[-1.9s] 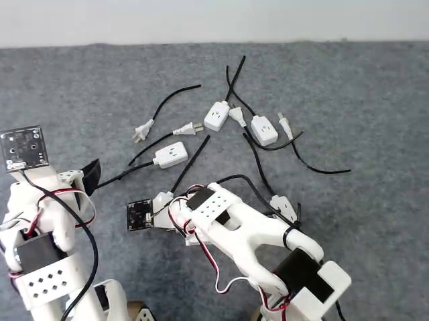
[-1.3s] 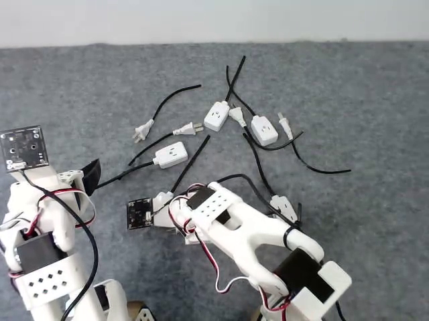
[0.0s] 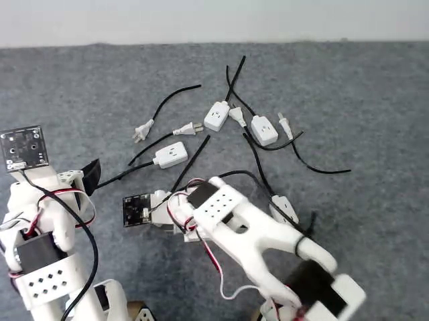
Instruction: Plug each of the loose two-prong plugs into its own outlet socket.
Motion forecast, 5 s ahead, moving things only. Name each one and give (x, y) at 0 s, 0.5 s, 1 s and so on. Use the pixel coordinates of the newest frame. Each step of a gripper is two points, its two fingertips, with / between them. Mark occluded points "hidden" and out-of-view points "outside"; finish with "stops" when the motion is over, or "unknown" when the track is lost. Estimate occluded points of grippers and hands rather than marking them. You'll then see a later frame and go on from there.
left gripper: (99, 159)/(44, 164) (105, 157)/(51, 160) (132, 163)/(78, 159) (149, 175)/(97, 162) (159, 191)/(111, 169) (167, 202)/(122, 174) (167, 204)/(124, 175) (166, 205)/(122, 176) (170, 207)/(124, 182) (174, 208)/(125, 187) (172, 209)/(125, 187)
right gripper: (182, 222)/(182, 234) (190, 203)/(189, 216) (197, 200)/(195, 213) (199, 198)/(198, 211) (199, 195)/(197, 208) (197, 195)/(196, 208) (195, 198)/(193, 210) (195, 198)/(193, 210) (195, 197)/(194, 209) (196, 196)/(194, 209) (193, 203)/(191, 216)

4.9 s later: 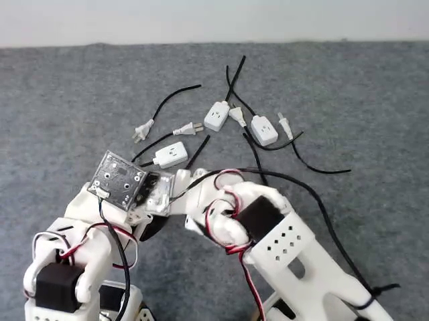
left gripper: (173, 208)/(125, 187) (169, 211)/(121, 185) (170, 209)/(123, 183) (169, 207)/(121, 182) (167, 206)/(120, 181) (164, 201)/(116, 179) (160, 196)/(111, 176) (158, 194)/(108, 175) (145, 199)/(92, 181) (153, 205)/(99, 185) (161, 206)/(109, 184)

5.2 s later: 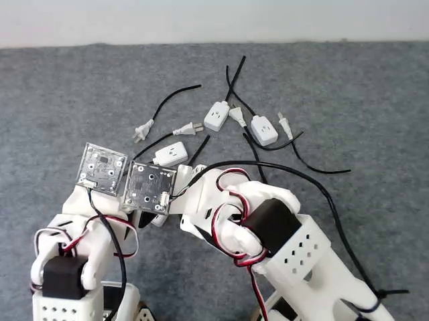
left gripper: (163, 205)/(113, 182) (153, 197)/(103, 179) (143, 189)/(92, 175) (99, 177)/(47, 180) (71, 174)/(18, 186) (57, 176)/(7, 191) (46, 179)/(2, 199) (34, 183)/(0, 209) stops
right gripper: (190, 199)/(189, 211) (189, 201)/(188, 214) (188, 204)/(187, 217) (178, 203)/(180, 216) (165, 201)/(170, 212) (155, 199)/(161, 210) (152, 199)/(159, 209) (151, 199)/(159, 209) (150, 201)/(157, 211) stops

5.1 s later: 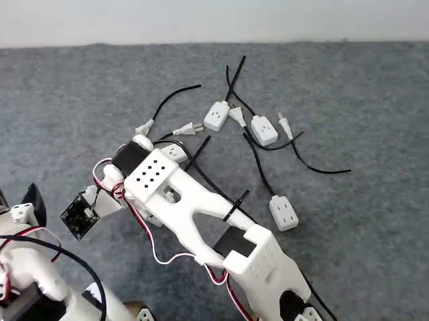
left gripper: (33, 183)/(0, 209) (33, 183)/(0, 209) (33, 183)/(0, 209) (33, 183)/(0, 209) (32, 182)/(0, 208) (31, 181)/(0, 208) (32, 180)/(0, 206) (35, 177)/(0, 203) (65, 172)/(18, 188) (108, 186)/(53, 187) (149, 215)/(95, 195)
right gripper: (147, 201)/(155, 211) (149, 201)/(156, 211) (150, 201)/(157, 211) (150, 201)/(157, 211) (148, 201)/(156, 212) (147, 201)/(154, 213) (146, 195)/(150, 211) (145, 179)/(140, 206) (162, 128)/(139, 152) (213, 84)/(175, 115) (250, 81)/(206, 114)

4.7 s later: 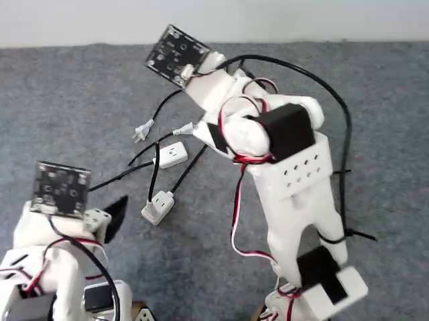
white two-prong plug with black cord: (151, 205) (151, 205) (149, 202) (147, 198) (145, 196) (141, 197) (120, 185) (123, 188) (122, 188) (117, 184) (102, 173)
white outlet socket with black cord: (158, 208) (158, 208) (159, 205) (161, 203) (162, 201) (158, 202) (139, 193) (142, 195) (142, 195) (136, 193) (118, 187)
left gripper: (127, 196)/(72, 189) (163, 228)/(111, 199) (171, 225)/(126, 195) (180, 222)/(141, 192) (187, 221)/(155, 190) (183, 220)/(153, 191) (162, 199)/(134, 168) (182, 180)/(139, 157) (187, 205)/(149, 173) (164, 195)/(131, 173) (138, 184)/(109, 169)
right gripper: (242, 69)/(199, 104) (255, 88)/(210, 120) (260, 109)/(215, 137) (264, 129)/(221, 154) (267, 144)/(227, 167) (259, 149)/(217, 172) (258, 152)/(217, 175) stops

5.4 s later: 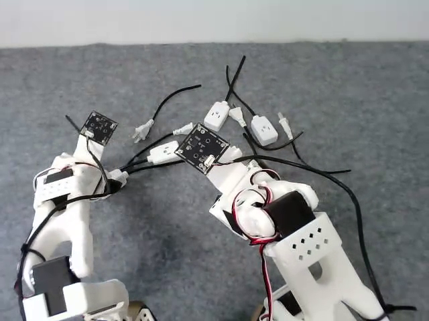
white outlet socket with long black cord: (164, 153) (164, 153) (164, 153) (164, 153) (164, 152) (165, 150) (163, 148) (159, 143) (156, 140) stops
white two-prong plug with black cord: (186, 130) (186, 130) (186, 130) (186, 130) (186, 130) (186, 130) (185, 129) (182, 126) stops
left gripper: (121, 185)/(97, 167) (142, 174)/(109, 156) (160, 154)/(127, 134) (170, 159)/(143, 137) (175, 160)/(154, 138) (176, 156)/(156, 137) (175, 154)/(155, 135) (169, 155)/(148, 133) (165, 155)/(143, 130) (164, 153)/(143, 129) (164, 151)/(143, 129)
right gripper: (257, 154)/(216, 177) (256, 155)/(215, 177) (253, 158)/(213, 179) (251, 162)/(213, 182) (250, 164)/(212, 184) (250, 165)/(212, 185) (250, 165)/(213, 185) (250, 165)/(213, 185) (250, 166)/(213, 186) (248, 170)/(210, 189) (245, 173)/(208, 192)

